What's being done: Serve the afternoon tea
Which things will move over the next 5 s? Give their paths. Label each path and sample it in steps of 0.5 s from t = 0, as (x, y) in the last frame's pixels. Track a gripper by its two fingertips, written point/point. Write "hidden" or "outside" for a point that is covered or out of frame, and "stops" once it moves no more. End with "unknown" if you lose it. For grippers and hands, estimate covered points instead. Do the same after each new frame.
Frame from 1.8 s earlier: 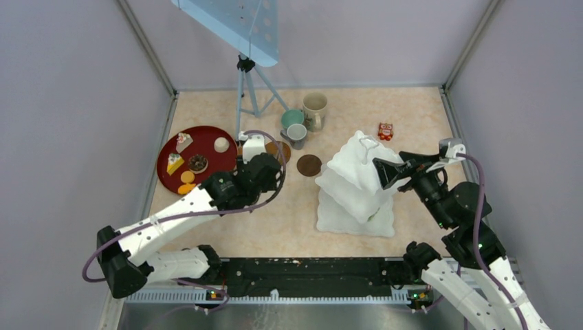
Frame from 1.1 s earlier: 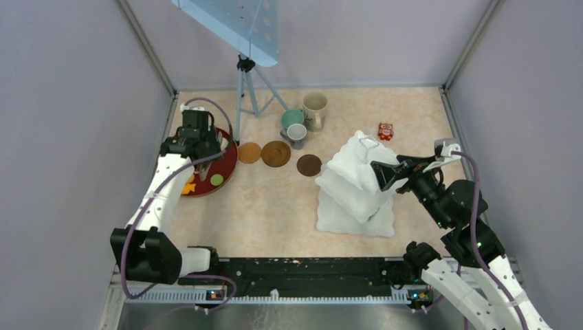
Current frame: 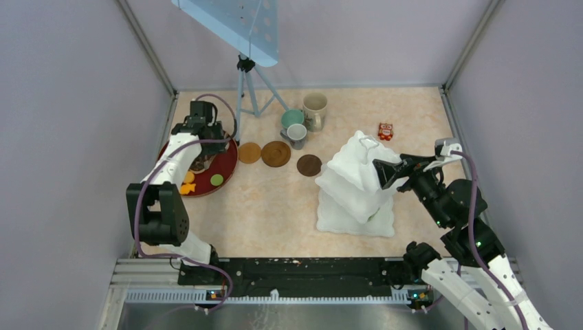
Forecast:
metal tongs: (210, 152) (215, 156) (215, 158) (219, 161) (269, 193) (304, 223) (319, 228) (310, 224) (281, 204) (234, 174) (197, 163)
round white pastry: hidden hidden hidden (230, 143) (268, 160) hidden hidden hidden hidden (339, 211) (339, 211)
robot's left gripper: (206, 153)/(221, 151) (208, 157)/(223, 155) (210, 161)/(221, 159) (211, 156)/(221, 154) (264, 192)/(274, 193) (301, 222)/(309, 226) (319, 223)/(332, 230) (315, 218)/(330, 226) (280, 215)/(295, 221) (229, 169)/(244, 169) (177, 166)/(194, 159)
robot's right gripper: (375, 158)/(399, 154) (376, 157)/(400, 153) (376, 157)/(400, 153) (378, 156)/(402, 152) (385, 152)/(410, 150) (391, 149)/(417, 147) (395, 151)/(421, 149) (395, 152)/(421, 149) (391, 150)/(417, 147) (383, 148)/(408, 145) (376, 151)/(400, 147)

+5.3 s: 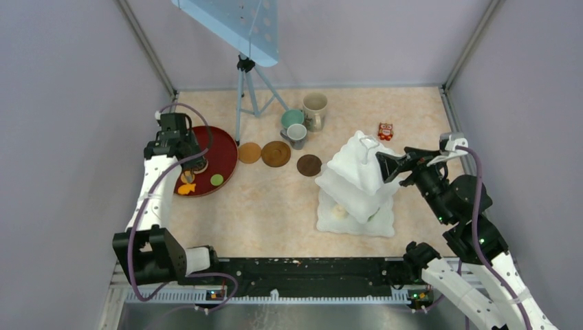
metal tongs: (191, 161) (193, 169) (199, 171) (199, 171) (227, 174) (273, 179) (304, 182) (317, 183) (321, 182) (318, 181) (301, 176)
chocolate donut: (198, 163) hidden hidden hidden hidden hidden (327, 160) hidden hidden hidden hidden
robot's left gripper: (180, 166)/(196, 160) (184, 173)/(203, 166) (188, 177)/(206, 171) (192, 178)/(205, 174) (215, 159)/(226, 157) (273, 170)/(284, 174) (309, 179)/(319, 186) (324, 171)/(334, 179) (325, 170)/(338, 180) (322, 171)/(336, 181) (304, 171)/(318, 181)
robot's right gripper: (378, 151)/(403, 147) (378, 151)/(403, 147) (378, 151)/(403, 147) (378, 151)/(403, 147) (384, 148)/(410, 144) (399, 139)/(427, 138) stops

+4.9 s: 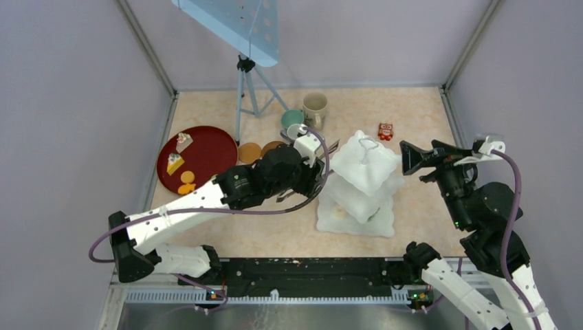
metal tongs: (308, 173) (269, 187) (227, 173) (184, 160) (175, 157) (174, 156) (175, 157) (179, 160) (182, 163) (188, 166) (189, 168)
yellow cake slice: (175, 163) (175, 163) (175, 163) (175, 163) (175, 163) (175, 163) (178, 162) (185, 159) (191, 156) (191, 150) (191, 149)
robot's left gripper: (309, 169)/(323, 180) (267, 174)/(282, 181) (199, 153)/(214, 151) (161, 164)/(175, 159) (165, 168)/(177, 164) (157, 164)/(169, 160) (160, 171)/(171, 169) (175, 169)/(185, 166) (173, 166)/(184, 161) (186, 172)/(197, 167) (185, 176)/(196, 170)
robot's right gripper: (402, 140)/(430, 139) (399, 141)/(427, 140) (393, 146)/(420, 143) (381, 155)/(408, 147) (379, 160)/(407, 150) (380, 161)/(409, 151) (381, 161)/(410, 151) (381, 161)/(410, 151) (381, 160)/(410, 150) (378, 160)/(407, 150) (375, 160)/(404, 150)

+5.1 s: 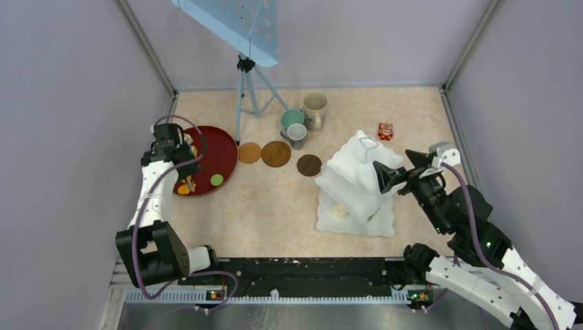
metal tongs: (189, 168) (191, 170) (190, 165) (193, 161) (217, 159) (255, 166) (281, 188) (305, 202) (322, 202) stops
yellow cake slice: (191, 149) hidden hidden (198, 144) (232, 137) (286, 143) (323, 174) (348, 198) (365, 198) (368, 194) (371, 194)
robot's left gripper: (184, 176)/(196, 170) (186, 174)/(198, 168) (187, 169)/(195, 165) (188, 165)/(196, 162) (223, 154)/(231, 154) (252, 162)/(259, 166) (281, 187)/(285, 194) (301, 202)/(304, 210) (324, 197)/(328, 205) (331, 198)/(336, 205) (327, 194)/(335, 206)
robot's right gripper: (374, 160)/(403, 150) (375, 160)/(404, 150) (374, 160)/(403, 150) (376, 158)/(405, 150) (386, 149)/(417, 142) (397, 131)/(431, 129) (405, 121)/(440, 122) (413, 121)/(447, 124) (417, 123)/(452, 126) (417, 126)/(451, 128) (420, 127)/(454, 129)

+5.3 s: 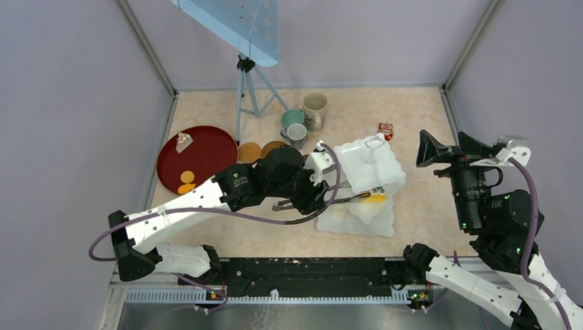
metal tongs: (322, 199) (273, 180) (222, 159) (185, 154) (182, 151) (183, 153) (187, 151) (190, 152) (191, 155) (210, 155) (246, 164)
pink cream cake slice: (184, 141) (184, 141) (184, 141) hidden hidden hidden (193, 135) (193, 135) (192, 134) (216, 129) (267, 135)
robot's left gripper: (318, 193)/(326, 206) (278, 188)/(288, 198) (206, 150)/(220, 151) (172, 160)/(185, 157) (175, 162)/(189, 159) (175, 161)/(190, 158) (181, 154)/(192, 150) (183, 156)/(197, 151) (186, 157)/(192, 155) (195, 155)/(201, 154) (249, 164)/(256, 166)
robot's right gripper: (423, 129)/(457, 130) (416, 134)/(450, 134) (411, 143)/(443, 139) (405, 150)/(437, 143) (404, 151)/(436, 143) (404, 151)/(437, 143) (401, 150)/(433, 142) (397, 149)/(428, 141) (395, 150)/(426, 142) (399, 148)/(430, 143) (413, 144)/(445, 144)

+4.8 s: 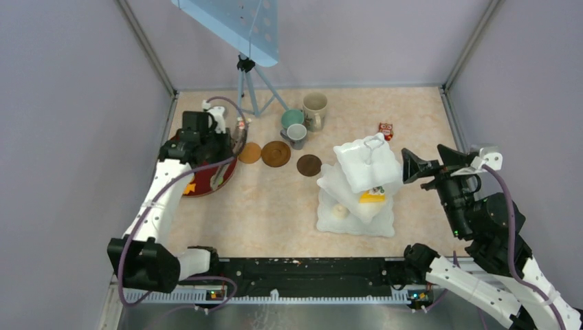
metal tongs: (229, 155) (266, 175) (291, 187) (303, 193) (303, 190) (280, 187) (249, 181) (208, 166) (208, 170) (209, 175) (211, 179)
pink cream cake slice: (241, 124) (297, 148) (329, 168) (339, 184) stops
robot's left gripper: (225, 156)/(232, 156) (268, 175)/(274, 179) (297, 194)/(301, 200) (304, 192)/(312, 202) (304, 188)/(313, 200) (286, 186)/(296, 197) (238, 162)/(253, 168) (201, 169)/(216, 167) (204, 186)/(220, 182) stops
robot's right gripper: (404, 147)/(436, 144) (421, 140)/(453, 143) (424, 136)/(455, 140) (424, 137)/(457, 140) (426, 137)/(459, 140) (430, 139)/(463, 141) (429, 139)/(462, 141) (406, 146)/(438, 143) (409, 149)/(441, 144) stops

